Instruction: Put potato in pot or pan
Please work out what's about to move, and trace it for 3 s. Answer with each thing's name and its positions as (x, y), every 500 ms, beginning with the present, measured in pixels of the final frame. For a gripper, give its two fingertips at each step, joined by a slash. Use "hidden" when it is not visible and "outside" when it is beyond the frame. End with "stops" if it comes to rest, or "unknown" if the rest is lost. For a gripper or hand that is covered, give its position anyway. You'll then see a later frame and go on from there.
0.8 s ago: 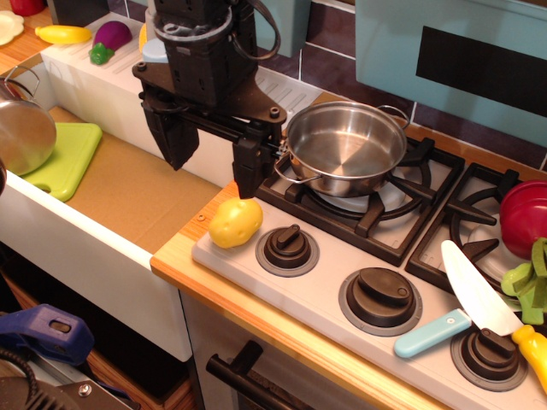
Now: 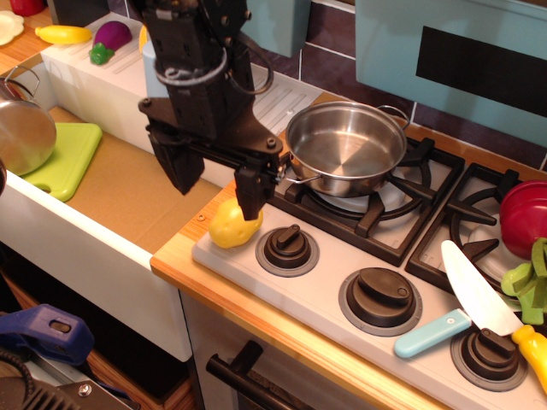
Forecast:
yellow potato: (236, 222) (236, 222) (236, 222) (227, 218) (246, 135) (297, 109) (336, 124)
black robot gripper: (185, 194)/(250, 220) (193, 211)/(253, 233) (198, 229)/(254, 247) (201, 235)/(246, 250) (223, 153)/(267, 171) (263, 108)/(313, 129) (292, 103)/(348, 126)

